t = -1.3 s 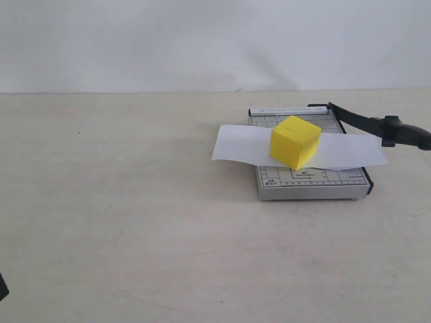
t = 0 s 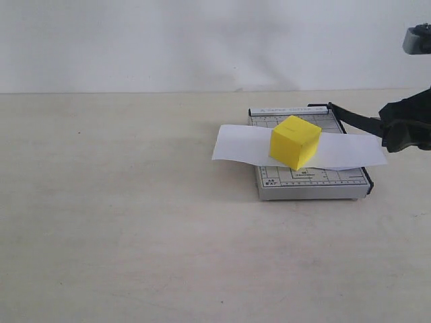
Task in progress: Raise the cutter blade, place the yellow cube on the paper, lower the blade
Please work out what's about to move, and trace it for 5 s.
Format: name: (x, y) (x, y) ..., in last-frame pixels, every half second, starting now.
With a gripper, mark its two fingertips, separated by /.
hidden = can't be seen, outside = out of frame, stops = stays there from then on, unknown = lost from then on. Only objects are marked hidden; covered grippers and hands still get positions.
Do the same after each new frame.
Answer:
black cutter blade arm: (385, 129) (385, 130) (385, 136) (383, 152) (382, 160) (381, 167) (379, 172) stops
right gripper: (380, 113)/(387, 147) (380, 116)/(394, 148) (379, 126)/(398, 155) (375, 156)/(395, 178) (371, 173)/(392, 190) (368, 186)/(390, 199) (366, 197)/(388, 208) (368, 209)/(387, 222) (376, 226)/(388, 243) outside outside

